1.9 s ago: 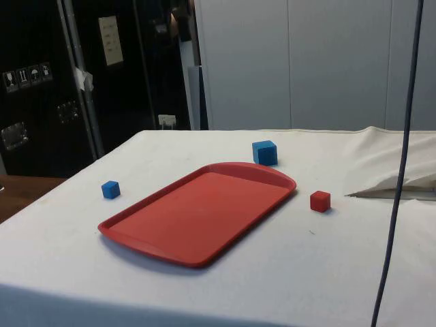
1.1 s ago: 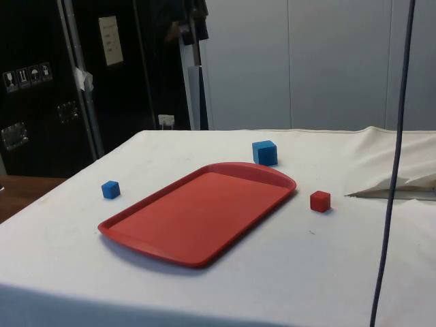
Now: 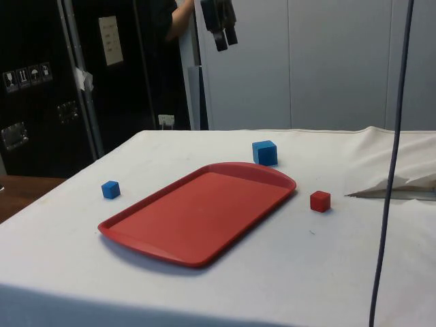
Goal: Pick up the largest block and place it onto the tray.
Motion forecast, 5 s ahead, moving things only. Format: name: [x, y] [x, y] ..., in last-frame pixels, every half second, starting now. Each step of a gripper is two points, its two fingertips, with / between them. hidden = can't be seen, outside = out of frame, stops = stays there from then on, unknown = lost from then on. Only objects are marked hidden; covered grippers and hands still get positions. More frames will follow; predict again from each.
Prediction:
black robot gripper: [222, 50]/[233, 44] [232, 63]/[243, 55] [240, 83]/[248, 72] [247, 99]/[253, 86] [253, 112]/[257, 99] [258, 123]/[259, 111] [261, 134]/[261, 122] [264, 146]/[262, 133] [266, 151]/[264, 140] [268, 155]/[266, 146] [267, 153]/[266, 145]

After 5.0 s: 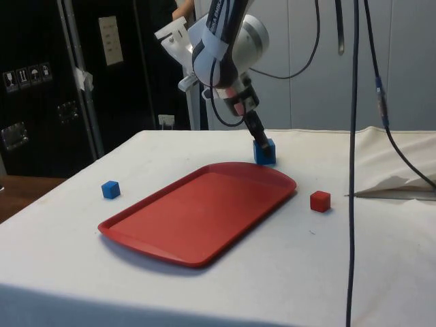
large blue cube: [264, 151] [259, 139] [254, 124] [249, 111] [245, 110] [238, 116] [231, 124] [224, 133] [219, 146] [215, 164] [212, 180]
black robot gripper: [267, 153]/[266, 145] [263, 141]/[261, 134] [257, 126]/[256, 119] [253, 112]/[253, 106] [247, 111]/[247, 105] [240, 117]/[241, 111] [233, 125]/[234, 118] [226, 134]/[228, 127] [221, 148]/[223, 140] [218, 166]/[220, 157] [215, 183]/[217, 173]

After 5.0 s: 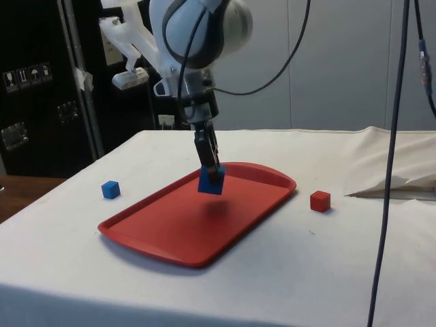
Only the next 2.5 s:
large blue cube: [212, 180] [209, 186] [207, 193] [205, 198] stops
black robot gripper: [215, 183]/[217, 173] [212, 187]/[214, 175] [209, 192]/[212, 177] [204, 192]/[209, 176] [198, 172]/[203, 158] [194, 155]/[198, 144]

